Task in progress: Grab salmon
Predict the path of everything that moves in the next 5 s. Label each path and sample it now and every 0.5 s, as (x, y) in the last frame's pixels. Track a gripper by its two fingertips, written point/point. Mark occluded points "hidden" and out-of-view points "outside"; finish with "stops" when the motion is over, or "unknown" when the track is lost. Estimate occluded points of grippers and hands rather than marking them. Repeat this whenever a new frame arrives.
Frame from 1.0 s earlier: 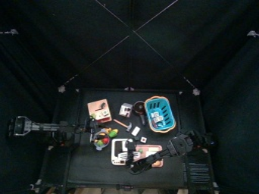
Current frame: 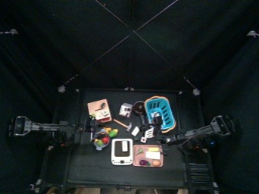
robot's left gripper: (109, 126)/(108, 135) (108, 115)/(109, 124) (106, 113)/(108, 122) stops
robot's right gripper: (143, 122)/(149, 120) (148, 110)/(152, 108) (146, 113)/(150, 112) (154, 118)/(160, 116) (153, 122)/(160, 120) (153, 124)/(160, 122) (152, 125)/(159, 123) stops

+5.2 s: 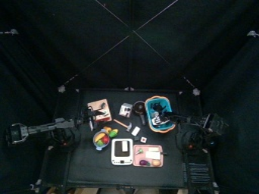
robot's right gripper: (153, 124)/(160, 121) (153, 121)/(160, 118) (152, 122)/(159, 119) (152, 123)/(159, 120) (152, 122)/(159, 119) (156, 119)/(163, 116) (153, 125)/(159, 121) (151, 126)/(158, 123) (151, 127)/(157, 123) (152, 125)/(157, 123) (153, 123)/(158, 121)

